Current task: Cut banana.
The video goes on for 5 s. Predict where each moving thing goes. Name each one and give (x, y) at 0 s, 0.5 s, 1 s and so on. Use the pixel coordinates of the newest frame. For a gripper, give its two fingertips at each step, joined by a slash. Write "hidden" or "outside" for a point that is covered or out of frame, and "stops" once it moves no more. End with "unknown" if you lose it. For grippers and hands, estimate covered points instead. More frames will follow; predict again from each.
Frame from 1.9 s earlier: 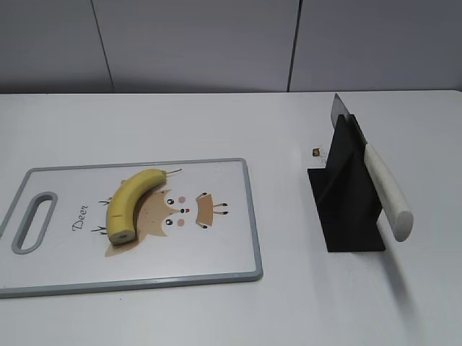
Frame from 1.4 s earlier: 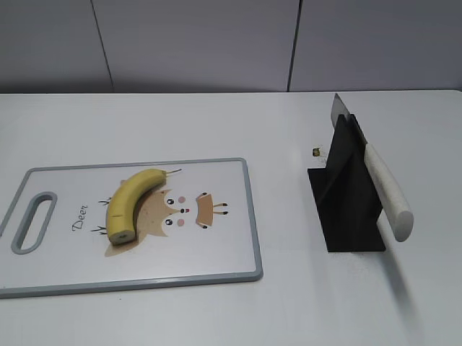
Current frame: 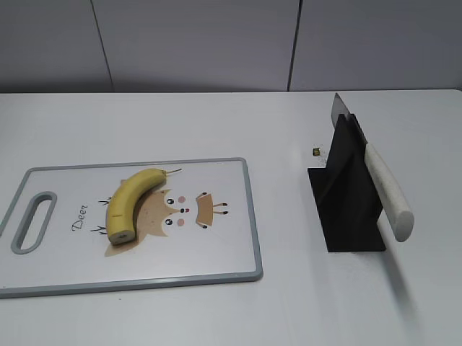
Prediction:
white-handled knife: (371, 164) (371, 164) (371, 164) (371, 164) (371, 164) (371, 164) (375, 160) (382, 152) (389, 144) (396, 110) (353, 75)
robot's right gripper: outside outside (439, 152)/outside (399, 198)/(449, 200) (378, 199)/(422, 198) (368, 216)/(421, 212) (374, 228)/(406, 226) (380, 228)/(395, 228) (390, 202)/(407, 203) (420, 168)/(438, 169) (421, 144)/(432, 137)

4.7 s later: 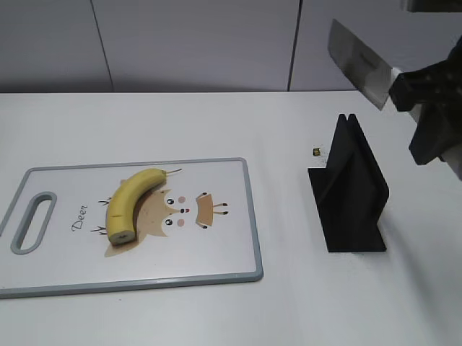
white-handled knife: (394, 94) (328, 67) (236, 120) (160, 154) (139, 163) (135, 163) (141, 165) (156, 174) (156, 190) (157, 196) (157, 196)
robot's left gripper: outside outside outside (4, 107)/(6, 150) (38, 152)/(30, 190) (43, 170)/(39, 194) (43, 181)/(43, 182) (68, 206)/(68, 206) (76, 223)/(76, 223) (81, 229)/(81, 229) (83, 227)/(83, 227)
robot's right gripper: (419, 158)/(436, 157) (400, 125)/(407, 115) (333, 131)/(330, 120) (244, 151)/(241, 142) (236, 160)/(233, 151) (234, 163)/(231, 154) (229, 164)/(227, 155) (239, 168)/(236, 159) (233, 181)/(231, 172) (230, 186)/(228, 177) (230, 187)/(228, 177)

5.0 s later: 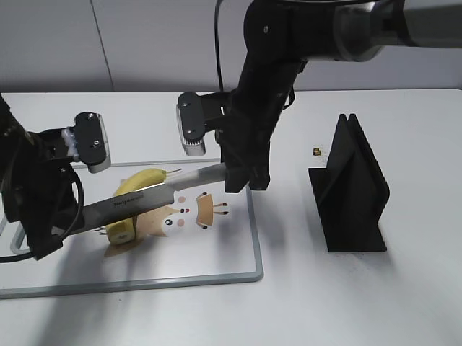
white-handled knife: (157, 196) (158, 210) (157, 215) (152, 197) (146, 164) (145, 155) (150, 142) (159, 107) (225, 85) (305, 66) (384, 51)
robot's left gripper: (83, 227)/(83, 227) (88, 241)/(88, 241) (93, 250)/(93, 250) (82, 230)/(82, 230) (68, 197)/(68, 200) (60, 165)/(65, 212) (36, 77)/(55, 130) outside outside stops
robot's right gripper: (230, 187)/(228, 177) (230, 203)/(228, 194) (230, 214)/(229, 205) (227, 188)/(225, 178) (228, 157)/(226, 146) (228, 155)/(226, 146) (230, 155)/(229, 146) (234, 128)/(235, 120) (249, 125)/(258, 120) (293, 115)/(306, 113) (404, 106)/(422, 106)

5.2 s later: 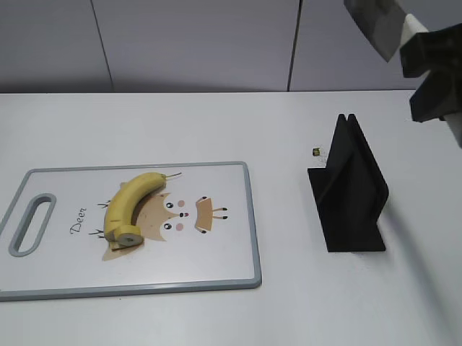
white-handled knife: (407, 49) (428, 86) (390, 117) (384, 125) (377, 140) (373, 162) stops
robot's right gripper: (421, 111)/(439, 112) (441, 156)/(460, 158) (397, 171)/(414, 170) (392, 173)/(408, 172) (384, 190)/(399, 189) (381, 211)/(396, 210) (359, 198)/(422, 193) (423, 176)/outside outside outside outside

